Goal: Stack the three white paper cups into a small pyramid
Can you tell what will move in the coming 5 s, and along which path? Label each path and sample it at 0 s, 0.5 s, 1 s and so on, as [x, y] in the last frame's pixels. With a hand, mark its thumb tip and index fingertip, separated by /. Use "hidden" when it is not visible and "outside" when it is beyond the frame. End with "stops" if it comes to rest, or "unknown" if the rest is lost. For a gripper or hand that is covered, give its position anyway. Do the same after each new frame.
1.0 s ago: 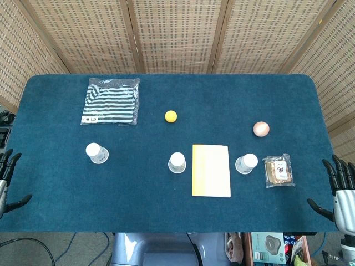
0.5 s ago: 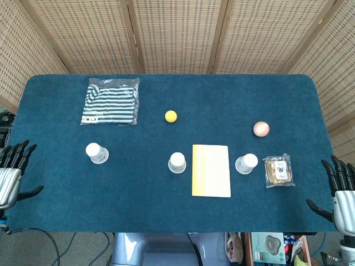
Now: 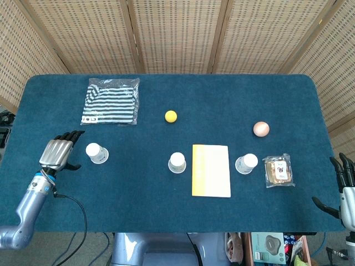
white paper cup: [97, 154] [97, 154] [99, 154] [127, 154] [159, 161] stops
white paper cup: [246, 163] [246, 163] [246, 163] [246, 163] [246, 163] [246, 163] [246, 163] [246, 163] [246, 163] [246, 163] [239, 160]
left robot hand: [80, 166]/[84, 131] [94, 162]/[99, 137] [97, 160]/[98, 140] [124, 161]/[128, 141] [155, 167]/[161, 149] [149, 166]/[158, 141] [108, 157]/[112, 119] [43, 166]/[32, 124] [29, 174]/[12, 131] [27, 172]/[11, 131] [26, 172]/[10, 131]
right robot hand: [313, 198]/[331, 158] [313, 197]/[331, 157] [314, 197]/[332, 157] [313, 197]/[331, 157] [316, 195]/[334, 155] [316, 194]/[334, 154] [307, 194]/[319, 154] [277, 186]/[277, 146] [257, 178]/[248, 145] [248, 171]/[243, 150] [239, 166]/[236, 150]

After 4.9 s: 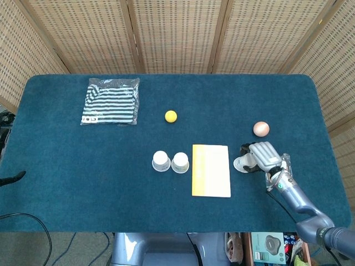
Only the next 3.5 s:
white paper cup: [245, 162] [218, 152] [179, 152] [168, 155] stops
left robot hand: [26, 172]/[9, 131] [27, 173]/[12, 132] [28, 174]/[15, 132] [27, 174]/[13, 131] [27, 174]/[14, 131] [26, 174]/[12, 131] [26, 175]/[13, 132] [27, 183]/[13, 140]
right robot hand: [244, 167]/[241, 151] [218, 160]/[212, 145] [181, 160]/[172, 145] [165, 163]/[155, 149] [165, 166]/[156, 152] [167, 166]/[153, 146] [187, 164]/[168, 141] [245, 169]/[231, 137]

